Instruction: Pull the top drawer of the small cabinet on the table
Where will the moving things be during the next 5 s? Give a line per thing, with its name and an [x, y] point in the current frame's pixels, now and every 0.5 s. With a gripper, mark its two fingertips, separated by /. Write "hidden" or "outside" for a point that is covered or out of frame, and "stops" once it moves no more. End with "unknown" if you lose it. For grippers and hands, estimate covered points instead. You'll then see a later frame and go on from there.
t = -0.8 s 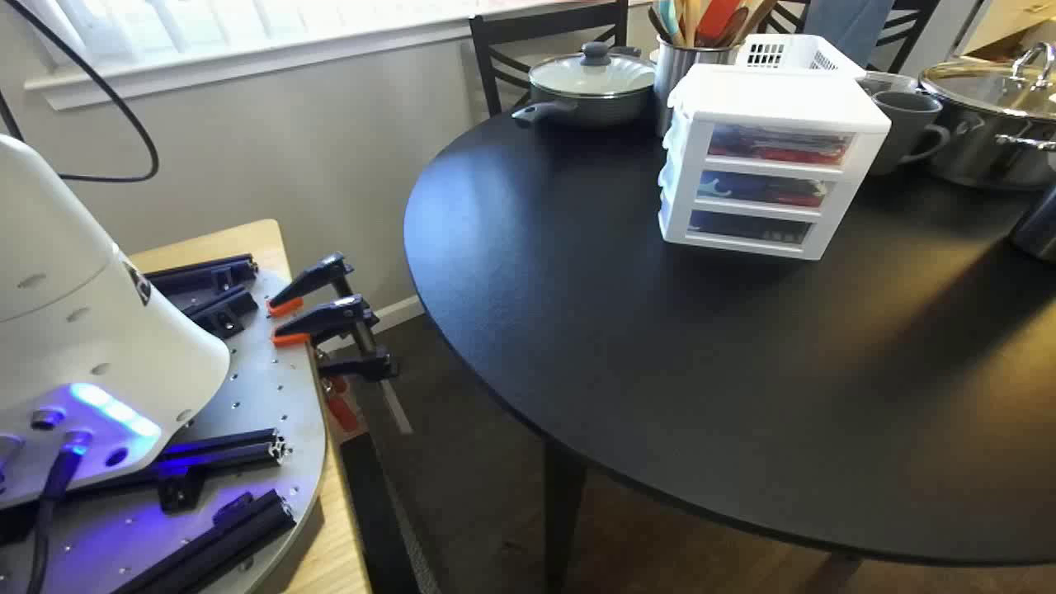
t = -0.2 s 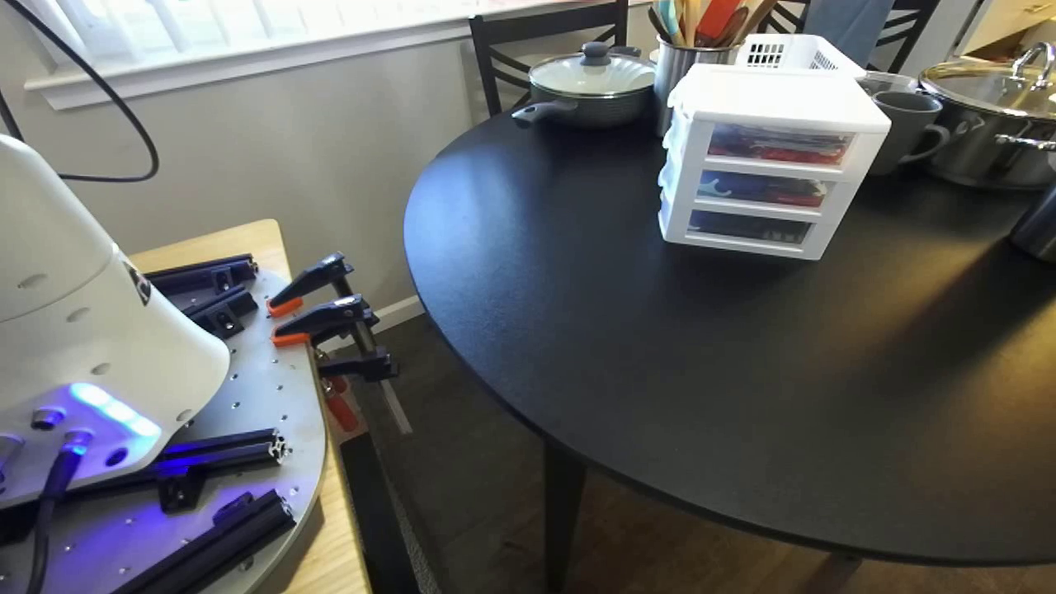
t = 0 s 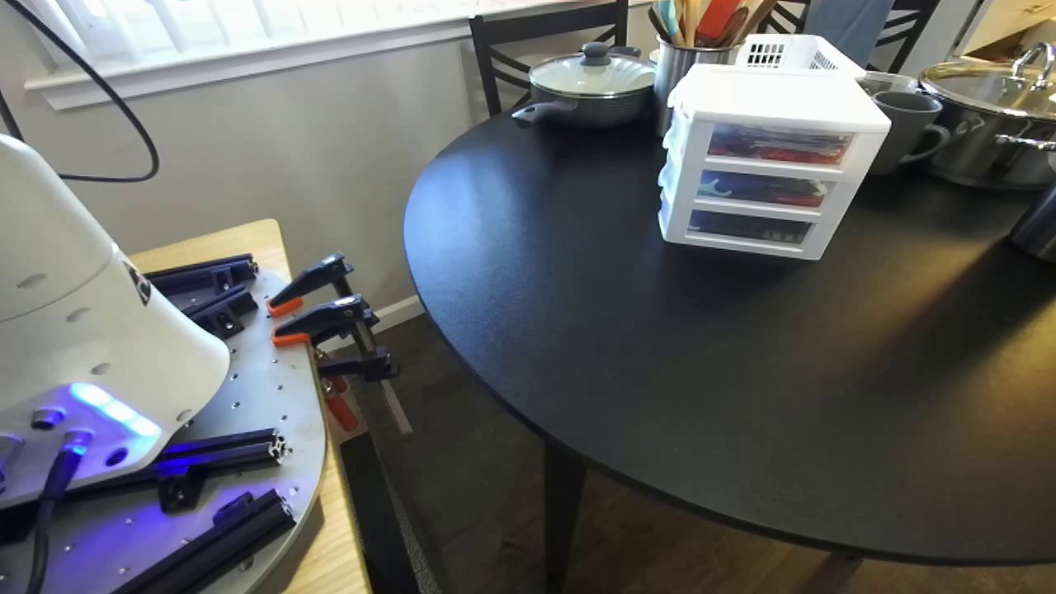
gripper: outside outside [595, 15]/[531, 40] outside/[563, 30] outside/[568, 38] [634, 26]/[593, 89] [674, 62]/[633, 125] [691, 43]/[654, 111] [696, 63]/[670, 114] [686, 87]/[676, 105] [677, 96]/[674, 103]

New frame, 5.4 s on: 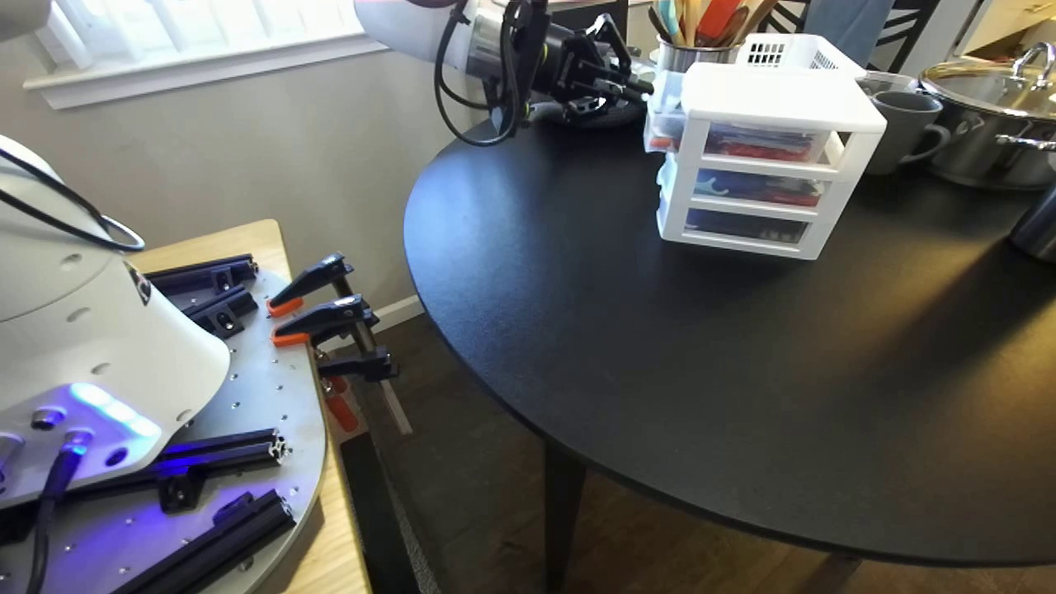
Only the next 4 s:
white plastic drawer cabinet: [766, 155] [741, 153] [717, 150] [696, 148] stops
clear plastic top drawer: [738, 119] [697, 113] [656, 108] [623, 104] [613, 105] [594, 103] [584, 102] stops
gripper: [651, 92]/[647, 99] [584, 77]/[580, 84] [562, 79]/[559, 85] [552, 78]/[549, 84] [548, 85]/[545, 92] [524, 82]/[522, 88] [517, 82]/[514, 88] [515, 67]/[505, 82] [523, 39]/[493, 74]

